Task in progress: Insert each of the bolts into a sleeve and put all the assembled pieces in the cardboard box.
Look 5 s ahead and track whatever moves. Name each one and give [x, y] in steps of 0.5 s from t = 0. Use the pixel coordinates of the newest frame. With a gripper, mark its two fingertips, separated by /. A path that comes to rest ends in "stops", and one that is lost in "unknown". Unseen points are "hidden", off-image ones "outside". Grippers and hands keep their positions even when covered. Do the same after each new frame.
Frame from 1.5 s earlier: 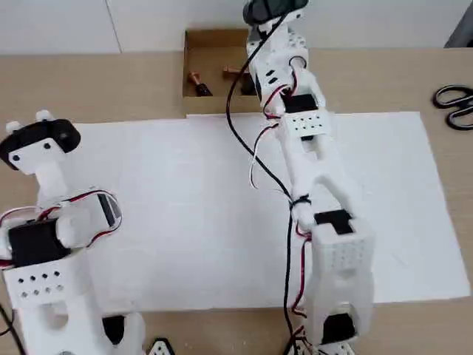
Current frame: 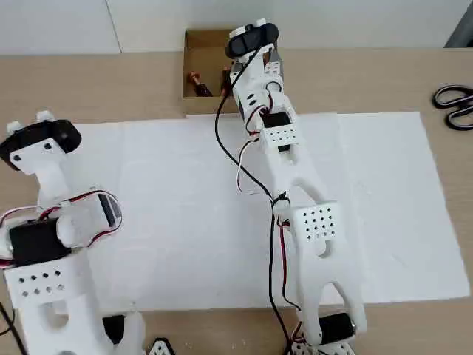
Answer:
left gripper: [74, 217]/[98, 208] [75, 207]/[101, 197] [68, 207]/[95, 196] [59, 209]/[86, 198] [51, 212]/[78, 200] [81, 217]/[105, 207] [101, 220]/[121, 213] [106, 221]/[126, 214] stops
right gripper: [236, 61]/[273, 49] [250, 29]/[289, 18] [269, 66]/[312, 55] [288, 121]/[338, 109] [308, 176]/[364, 163] [308, 196]/[360, 189] [309, 210]/[357, 207] [310, 214]/[356, 212] stops

